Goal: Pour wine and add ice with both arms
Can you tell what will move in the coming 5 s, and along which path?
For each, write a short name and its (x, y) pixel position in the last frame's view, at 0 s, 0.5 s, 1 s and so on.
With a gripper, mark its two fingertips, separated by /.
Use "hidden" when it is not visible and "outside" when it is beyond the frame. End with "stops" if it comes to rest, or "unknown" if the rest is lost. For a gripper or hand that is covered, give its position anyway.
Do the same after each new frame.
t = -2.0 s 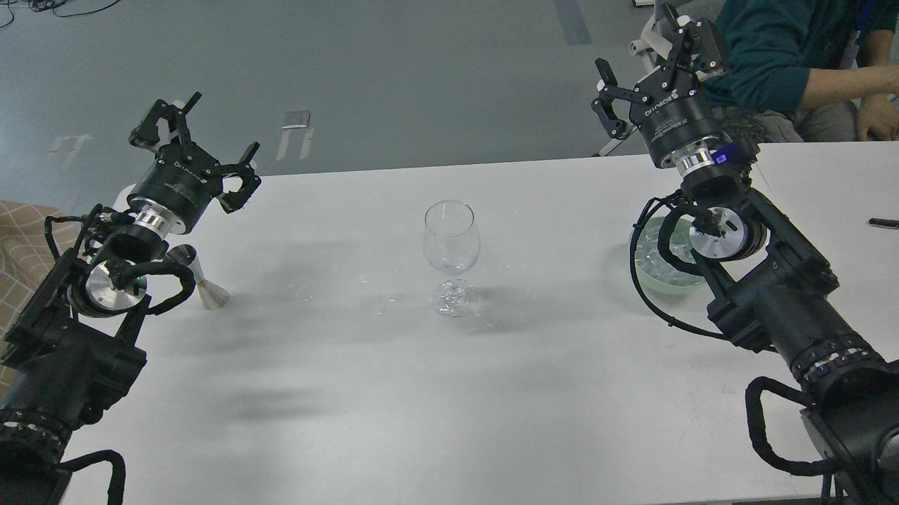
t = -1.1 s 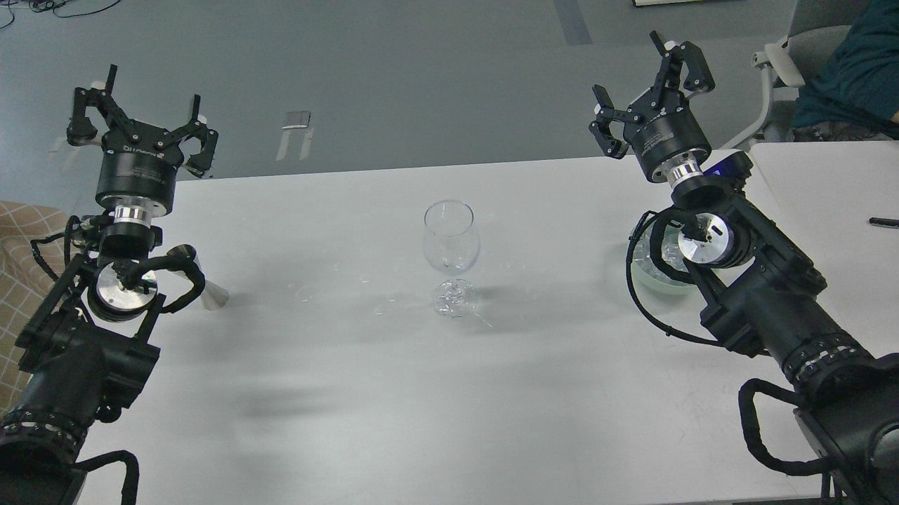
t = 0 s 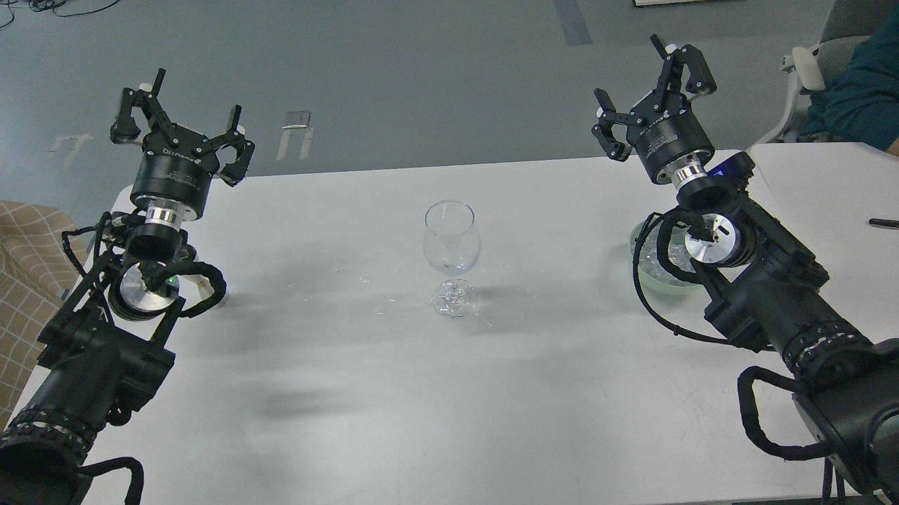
steel jigger: (197, 276) (197, 276) (197, 276) (197, 276) (197, 276) (197, 276) (197, 276) (197, 276) (201, 275) (206, 267) (224, 215)
robot's left gripper: (162, 74)/(233, 106) (168, 77)/(237, 111) (111, 48)/(187, 92) (65, 175)/(146, 200) (108, 275)/(179, 285) (132, 289)/(197, 293) (156, 277)/(219, 283) (171, 270)/(229, 276) (196, 260)/(211, 262) (204, 265)/(204, 265) (227, 213)/(227, 213)
robot's right gripper: (651, 42)/(600, 90) (650, 38)/(598, 87) (651, 44)/(599, 92) (635, 52)/(588, 102) (636, 56)/(590, 105) (635, 62)/(590, 111) (635, 65)/(590, 114) (624, 71)/(582, 121) (624, 75)/(582, 124) stops

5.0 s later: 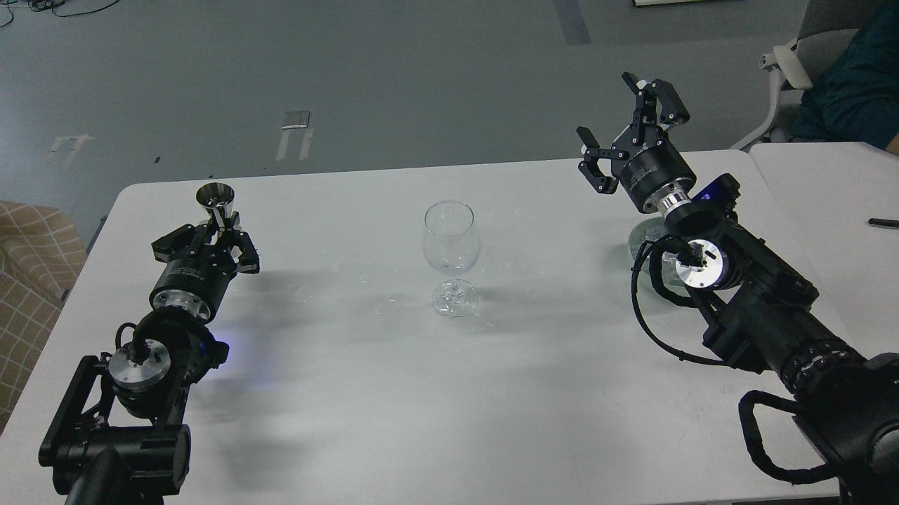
steel jigger: (222, 217) (268, 202) (317, 197) (366, 188) (398, 189) (410, 194) (408, 197) (399, 193) (394, 185) (390, 177) (365, 166)
robot's left gripper: (226, 214)/(226, 214) (271, 197)/(271, 197) (329, 203)/(329, 203) (368, 189)/(368, 189) (403, 182)/(403, 182) (414, 187)/(414, 187) (403, 186)/(403, 186) (398, 183)/(398, 183) (395, 174)/(395, 174) (387, 161)/(387, 161) (390, 149)/(390, 150)
robot's right gripper: (624, 79)/(581, 129) (621, 86)/(580, 135) (619, 90)/(579, 138) (620, 97)/(580, 146) (620, 101)/(580, 149) (621, 105)/(581, 152) (621, 108)/(581, 156) (621, 111)/(582, 158) stops

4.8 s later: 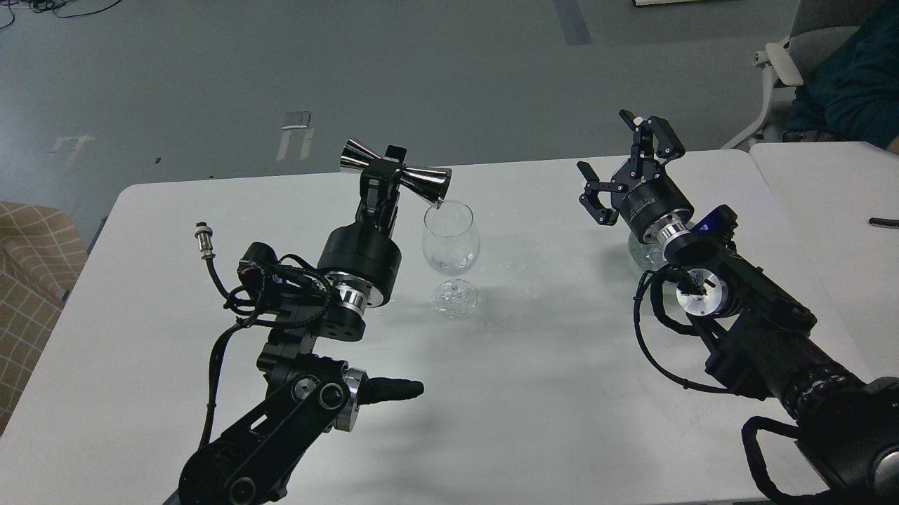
steel jigger: (395, 171) (302, 157) (244, 189) (237, 262) (243, 271) (234, 276) (229, 279) stops
robot's left gripper: (398, 154)/(398, 154) (301, 136)/(303, 138) (240, 211)/(246, 213) (234, 256)/(245, 259) (229, 257)/(254, 263) (220, 257)/(247, 264) (206, 258)/(250, 268) (184, 262)/(243, 277) (181, 293)/(239, 318) (53, 215)/(117, 257) (84, 117)/(141, 169)
robot's right gripper: (621, 116)/(582, 163) (621, 117)/(582, 164) (621, 119)/(582, 166) (622, 124)/(583, 170) (621, 126)/(583, 172) (613, 132)/(576, 178) (613, 131)/(576, 178) (613, 131)/(576, 178) (610, 131)/(573, 178) (660, 86)/(640, 141) (695, 187)/(735, 190)

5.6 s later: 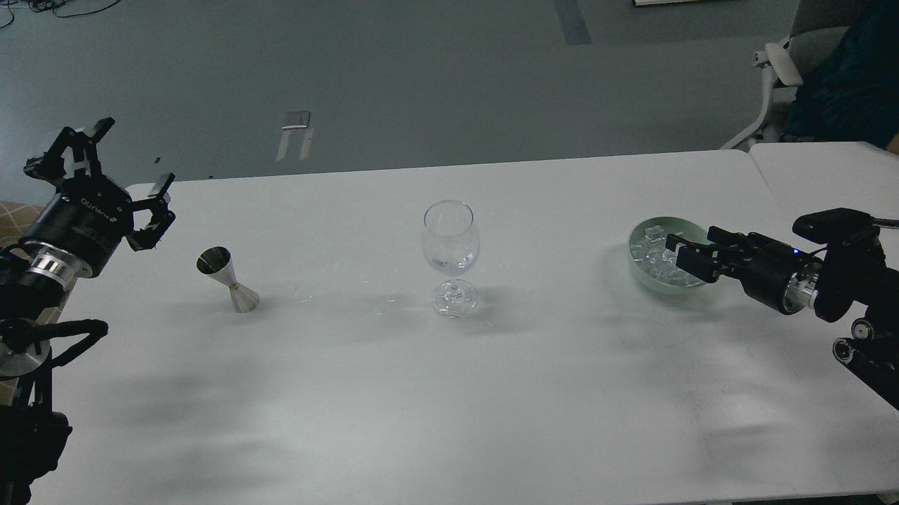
clear ice cube: (670, 251) (670, 251) (670, 251) (676, 247) (690, 211) (703, 90) (545, 151) (470, 184) (463, 196) (459, 223) (451, 256)
robot's left gripper: (106, 120)/(163, 171) (115, 123)/(172, 173) (115, 123)/(172, 173) (115, 123)/(171, 173) (115, 122)/(172, 173) (117, 120)/(174, 171) (119, 117)/(175, 168) (121, 119)/(177, 170) stops
robot's right gripper: (671, 244)/(706, 237) (660, 254)/(690, 246) (654, 256)/(678, 251) (663, 258)/(675, 256) (676, 238)/(679, 237) (704, 96)/(707, 94) (516, 139)/(518, 136) (464, 204)/(466, 200) (456, 218)/(460, 211) (452, 218)/(461, 203) (444, 219)/(460, 193)

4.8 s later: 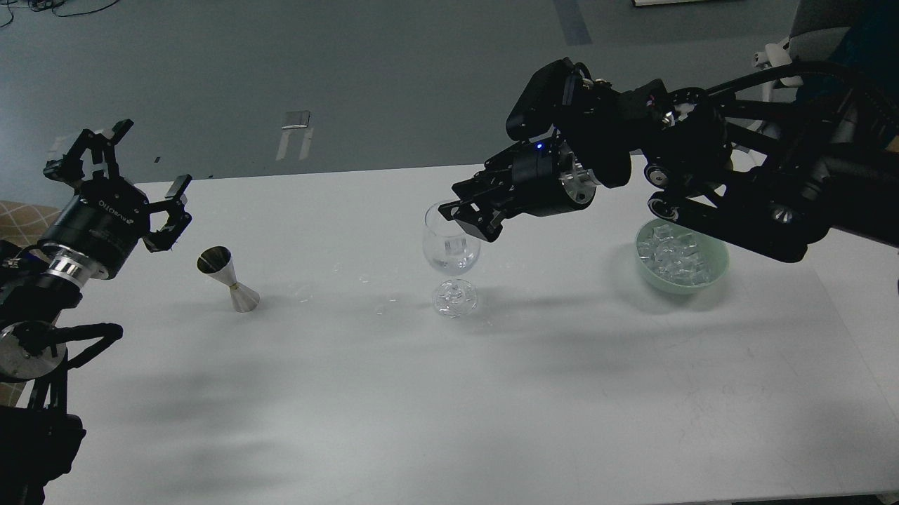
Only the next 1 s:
robot's left gripper: (127, 123)/(183, 173) (123, 123)/(178, 173) (97, 99)/(158, 148)
robot's right gripper: (445, 221)/(461, 196) (452, 100)/(478, 88) outside/(579, 43)

